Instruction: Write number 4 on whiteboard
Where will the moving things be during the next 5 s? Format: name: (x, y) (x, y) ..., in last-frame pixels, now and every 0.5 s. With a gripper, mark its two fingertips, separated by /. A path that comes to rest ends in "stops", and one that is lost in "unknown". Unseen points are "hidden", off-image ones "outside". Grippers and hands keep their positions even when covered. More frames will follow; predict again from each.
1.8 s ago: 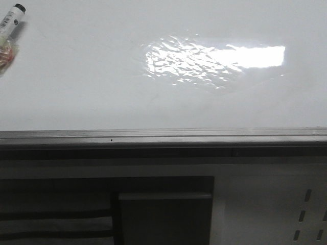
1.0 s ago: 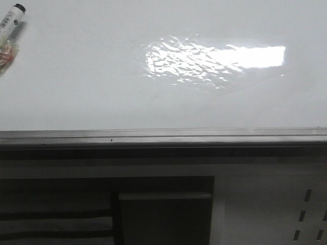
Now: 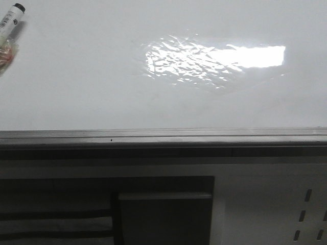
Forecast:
white marker wrapped in tape: (5, 36) (5, 36) (5, 36) (5, 36) (5, 36) (5, 36) (5, 36) (6, 36) (10, 38) (10, 38) (35, 17)
robot's left gripper: outside outside outside outside outside outside outside outside outside/(9, 60) outside/(6, 56) (15, 19)/(17, 21)

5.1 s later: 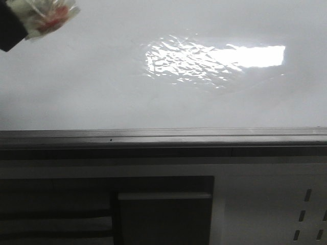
white marker wrapped in tape: (41, 11) (85, 9) (128, 7) (132, 10) (134, 11) (138, 9) (140, 7) (185, 2) (261, 1) (239, 1) (210, 17)
robot's left gripper: (33, 9)/(33, 10) (98, 13)/(96, 16) outside (135, 4)/(135, 7) (134, 5)/(133, 8) (136, 2)/(136, 5) outside/(140, 0) outside outside outside outside
robot's right gripper: outside outside outside outside outside outside outside outside outside outside outside/(241, 0)

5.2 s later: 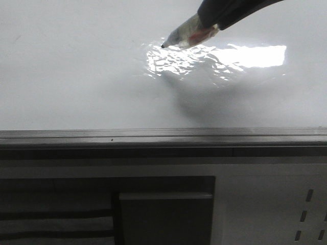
white marker wrapped in tape: (197, 28) (193, 59) (237, 42) (212, 65) (200, 40) (197, 41) (197, 39) (197, 38) (175, 35) (68, 14) (4, 2)
robot's left gripper: outside outside outside outside outside (181, 25)/(189, 39) (186, 38)/(191, 47) (188, 42)/(190, 46) (190, 39)/(192, 43) outside outside
robot's right gripper: (211, 11)/(219, 12) (203, 48)/(210, 48) (244, 10)/(251, 12) (227, 72)/(233, 72) (223, 20)/(222, 15) (223, 21)/(221, 16) (222, 19)/(221, 13) (221, 17)/(220, 12) (224, 11)/outside outside outside

